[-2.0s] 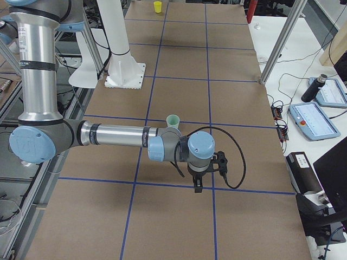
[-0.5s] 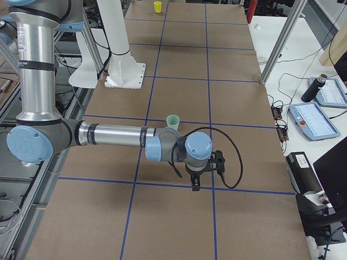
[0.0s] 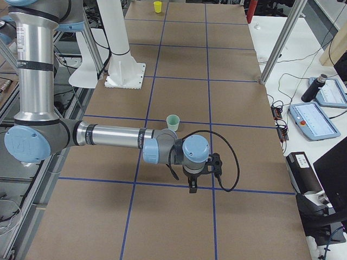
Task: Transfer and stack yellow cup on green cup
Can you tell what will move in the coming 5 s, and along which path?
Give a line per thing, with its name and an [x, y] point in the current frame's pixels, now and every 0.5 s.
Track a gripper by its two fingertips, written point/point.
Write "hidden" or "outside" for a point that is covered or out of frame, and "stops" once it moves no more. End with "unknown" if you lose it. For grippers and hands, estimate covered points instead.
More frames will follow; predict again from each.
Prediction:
robot's left gripper: outside outside outside outside outside [159, 0]/[168, 4] [158, 3]/[167, 5] [157, 3]/[166, 4] [157, 6]/[165, 7] stops
robot's right gripper: [190, 167]/[192, 187] [189, 168]/[190, 188] [190, 166]/[191, 186] [191, 165]/[193, 184] [191, 160]/[194, 180] [190, 156]/[193, 175] [189, 156]/[192, 175] [189, 155]/[192, 174] [189, 154]/[192, 173] stops

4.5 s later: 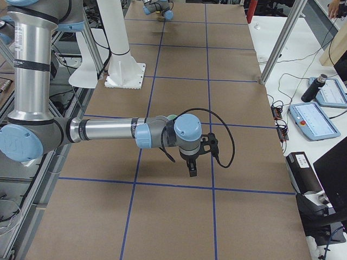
yellow cup: [158, 7] [158, 7] [158, 7] [158, 7] [158, 7] [158, 7] hidden hidden hidden hidden [211, 21]
robot's left gripper: [156, 6]/[165, 6] [155, 5]/[163, 5] [154, 5]/[162, 5] [153, 3]/[161, 4] [153, 4]/[160, 4] [153, 3]/[159, 3] outside outside outside/[183, 1] [193, 8]/[198, 11] [207, 16]/[211, 20]
robot's right gripper: [189, 153]/[192, 172] [189, 151]/[192, 170] [188, 151]/[192, 170] [188, 151]/[191, 170] [188, 151]/[191, 170] [188, 151]/[191, 170] [187, 150]/[191, 169] [187, 150]/[190, 169] stops

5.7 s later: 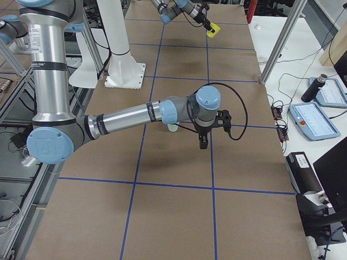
yellow cup: [213, 30] [206, 38] [199, 45] [192, 52] [191, 56] [189, 60] [187, 63] [187, 64] [187, 64] [187, 64] hidden
robot's left gripper: [214, 28]/[215, 31] [209, 36]/[207, 40] [201, 46]/[198, 48] [196, 51]/[191, 54] [190, 59]/[184, 61] [188, 62]/[182, 64] stops
robot's right gripper: [200, 130]/[201, 147] [209, 100]/[212, 114] [209, 81]/[212, 94] [206, 71]/[209, 84] [202, 61]/[204, 73] [199, 58]/[201, 70] [196, 58]/[198, 69] [193, 60]/[194, 71] [191, 60]/[192, 71] [189, 62]/[190, 73] [188, 64]/[189, 73]

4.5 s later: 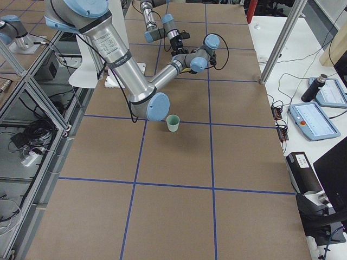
yellow cup: [187, 64] hidden hidden hidden hidden hidden hidden hidden [187, 68] [189, 69] [199, 71]
robot's right gripper: [189, 62]/[190, 72] [188, 64]/[189, 73] [187, 65]/[188, 72] [187, 67]/[187, 72] [186, 69]/[186, 72] [186, 69]/[186, 72] [186, 70]/[186, 71] [185, 71]/[185, 72] [186, 71]/[186, 72] [188, 73]/[189, 74] [199, 77]/[199, 78]

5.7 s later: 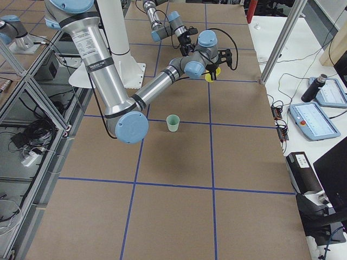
yellow cup: [213, 74] [203, 86] [194, 98] [185, 109] [182, 111] [178, 113] [176, 114] [175, 116] [173, 119] stops
robot's left gripper: [198, 58]/[190, 61] [201, 57]/[194, 61] [204, 53]/[198, 57] [209, 37]/[204, 43] [212, 21]/[207, 27] [214, 17]/[208, 22] [214, 16]/[209, 22] [214, 16]/[209, 22] [215, 16]/[209, 21] [216, 11]/[211, 17] [220, 0]/[215, 6]
robot's right gripper: [213, 78]/[214, 78] [204, 89]/[205, 90] [194, 104]/[194, 105] [187, 113]/[187, 114] [182, 113]/[182, 114] [179, 115]/[179, 116] [178, 117]/[178, 118] [177, 117]/[177, 118] [178, 112]/[180, 120] [179, 108]/[182, 120] [186, 113]/[188, 126]

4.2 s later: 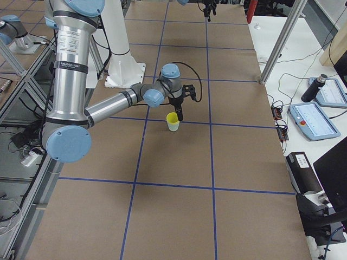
robot's left gripper: [215, 15]/[210, 21] [218, 6]/[213, 12] outside/[216, 1] outside outside outside outside stops
robot's right gripper: [178, 109]/[181, 120] [181, 108]/[183, 121] [191, 119]/[193, 132] [190, 136]/[194, 150] [184, 147]/[186, 163] [185, 152]/[186, 170] [190, 158]/[191, 176] stops

